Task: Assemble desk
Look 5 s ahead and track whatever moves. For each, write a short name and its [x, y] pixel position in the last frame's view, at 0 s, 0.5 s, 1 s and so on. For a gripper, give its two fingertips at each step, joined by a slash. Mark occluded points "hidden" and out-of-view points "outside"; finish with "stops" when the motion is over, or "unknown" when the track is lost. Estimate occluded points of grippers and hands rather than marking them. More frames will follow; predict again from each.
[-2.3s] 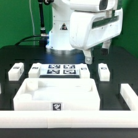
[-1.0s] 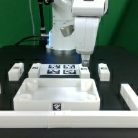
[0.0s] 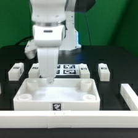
white square desk top: [58, 95] [58, 95] [58, 95] [57, 95] [57, 96] [62, 97] [75, 99] [88, 100] stops
gripper: [51, 82]/[51, 72] [49, 89]/[50, 79] [58, 89]/[59, 80] [58, 87]/[59, 81] [58, 85]/[58, 84] [61, 86]/[61, 85] [84, 89]/[84, 88] [85, 89]/[84, 89] [85, 93]/[83, 85] [85, 94]/[83, 84] [91, 83]/[93, 75]

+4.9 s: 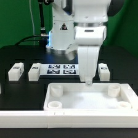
white desk leg with tags: [104, 72] [104, 72] [104, 72] [104, 72] [104, 72] [104, 72] [104, 72] [104, 72] [105, 70] [106, 60] [107, 50]
gripper: [88, 88]/[88, 79] [99, 76]/[108, 69] [95, 76]/[110, 71] [101, 74]/[121, 71] [99, 69]/[119, 67] [98, 69]/[117, 68] [98, 73]/[117, 73] [98, 75]/[117, 74] [102, 75]/[113, 75] [103, 75]/[112, 75] [104, 57]/[113, 57]

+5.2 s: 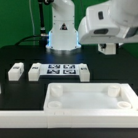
white desk leg with tags: [107, 46] [113, 50] [114, 43] [116, 45] [123, 48] [129, 59] [129, 66] [129, 68] [130, 70] [127, 76] [124, 80]
gripper: [105, 48]/[115, 47] [112, 52]/[122, 51] [110, 34]/[122, 32] [110, 28]/[123, 27] [114, 26]/[128, 25] [120, 40]/[133, 39] [118, 46]/[131, 45] [122, 49]/[134, 48] [124, 49]/[136, 48] [121, 57]/[133, 56] [118, 62]/[130, 61]

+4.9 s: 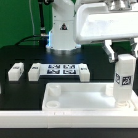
white desk leg with tags: [124, 80] [126, 81] [127, 81] [128, 82] [128, 82] [128, 82] [128, 82] [128, 82] [127, 82] [125, 82] [125, 82]
gripper: [118, 61]/[130, 60] [124, 64]/[136, 63] [125, 64]/[137, 63] [118, 64]/outside [117, 64]/outside [118, 65]/outside [119, 68]/outside [114, 72]/outside [122, 70]/[135, 70] [119, 70]/[132, 72] [124, 70]/[133, 73]

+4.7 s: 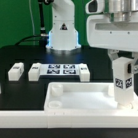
white desk leg with tags: [124, 82] [125, 82] [125, 82] [125, 82] [125, 82] [125, 82] [126, 82] [126, 83] stops
gripper: [120, 70]/[131, 73] [125, 69]/[132, 73] [119, 67]/[137, 71] [112, 69]/outside [115, 72]/outside [121, 72]/[135, 73] [120, 72]/[127, 75] [122, 71]/[126, 75] [117, 69]/outside [112, 71]/outside [120, 73]/outside

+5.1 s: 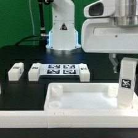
gripper: [121, 73]/[137, 74] [123, 73]/[133, 76] [127, 73]/[133, 77] [117, 73]/outside [112, 74]/outside [119, 73]/outside [122, 72]/[135, 74] [123, 72]/[130, 76] [132, 72]/[133, 76] [129, 71]/outside [125, 72]/outside

